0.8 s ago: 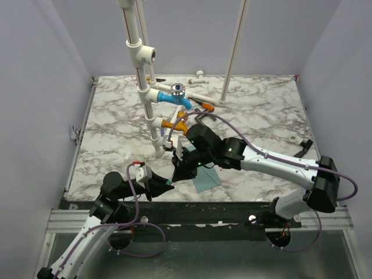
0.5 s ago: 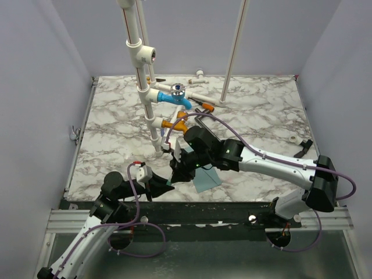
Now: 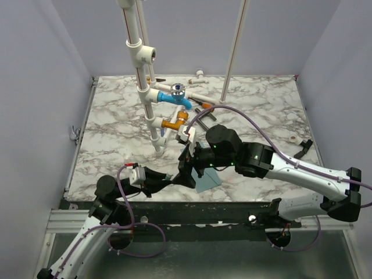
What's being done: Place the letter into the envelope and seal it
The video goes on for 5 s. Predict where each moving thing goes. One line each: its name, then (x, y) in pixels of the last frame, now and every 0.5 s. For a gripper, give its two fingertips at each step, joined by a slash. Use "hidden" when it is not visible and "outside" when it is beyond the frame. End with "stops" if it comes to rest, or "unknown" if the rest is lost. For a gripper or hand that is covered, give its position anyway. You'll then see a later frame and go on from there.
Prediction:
small teal glue stick: (169, 177) (167, 175) (167, 174) (167, 174) (167, 173) (178, 172) hidden hidden hidden hidden hidden
robot's left gripper: (173, 176)/(174, 179) (173, 176)/(174, 179) (173, 175)/(174, 178) (173, 175)/(173, 178) (173, 175)/(173, 177) (170, 165)/(176, 186) stops
robot's right gripper: (172, 181)/(178, 160) (168, 176)/(172, 167) (167, 179)/(170, 171) (167, 179)/(169, 174) (167, 178)/(169, 174) (172, 174)/(174, 171) (198, 165)/(201, 162) (238, 140)/(242, 139) (241, 137)/(244, 137) (239, 136)/(242, 136) (236, 136)/(244, 136)

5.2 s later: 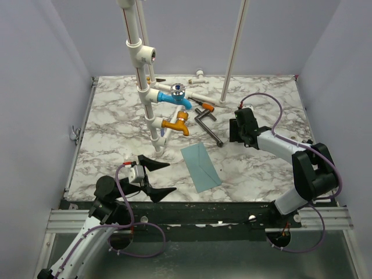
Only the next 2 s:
robot's left gripper: (170, 164)/(176, 186) (169, 164)/(176, 185) (150, 149)/(164, 166) (117, 139)/(139, 144) (115, 147)/(136, 148)
robot's right gripper: (233, 137)/(247, 136) (230, 133)/(249, 132) (251, 108)/(272, 111) (269, 133)/(289, 140) (268, 133)/(287, 139)

